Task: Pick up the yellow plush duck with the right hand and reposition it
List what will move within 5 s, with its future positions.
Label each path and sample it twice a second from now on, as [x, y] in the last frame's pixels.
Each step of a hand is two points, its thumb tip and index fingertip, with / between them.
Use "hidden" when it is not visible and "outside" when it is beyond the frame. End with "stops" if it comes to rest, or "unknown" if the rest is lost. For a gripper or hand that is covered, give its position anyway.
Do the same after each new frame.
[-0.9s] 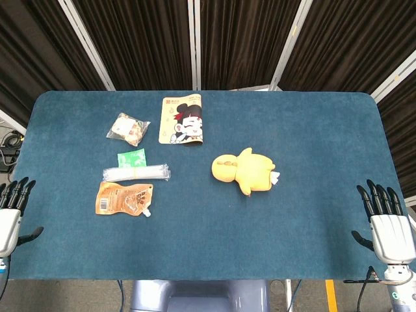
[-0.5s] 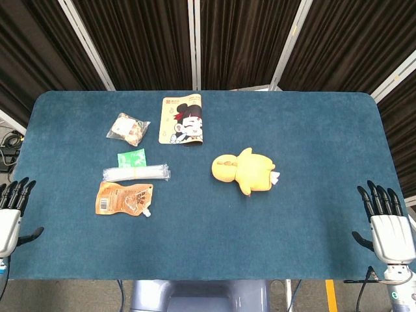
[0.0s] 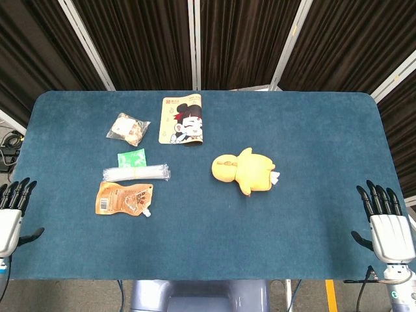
yellow plush duck: [246, 171] [246, 171] [246, 171] [246, 171] [246, 171] [246, 171] [247, 171] [246, 170] [245, 172] [250, 170] [254, 171]
left robot hand: [44, 229]/[36, 181] [43, 228]/[35, 181] [41, 227]/[32, 179] [41, 225]/[31, 178] [39, 225]/[29, 177] [41, 226]/[32, 178] [43, 228]/[35, 180] [44, 228]/[36, 181] [43, 229]/[34, 181] [44, 229]/[36, 181] [45, 230]/[38, 183]
right robot hand: [352, 232]/[357, 187] [354, 215]/[351, 181] [325, 193]/[319, 162] [274, 178]/[268, 150] [243, 178]/[236, 152] [234, 182]/[229, 157] [241, 181]/[238, 157] [246, 181]/[243, 156] [232, 184]/[228, 159] [245, 179]/[242, 154] [257, 178]/[256, 153]

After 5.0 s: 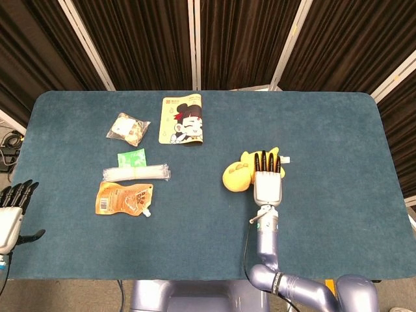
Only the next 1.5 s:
yellow plush duck: [254, 171] [242, 175] [250, 170] [251, 175]
right robot hand: [257, 178]/[256, 153] [237, 187]/[230, 164] [240, 185]/[233, 159] [273, 191]/[266, 161]

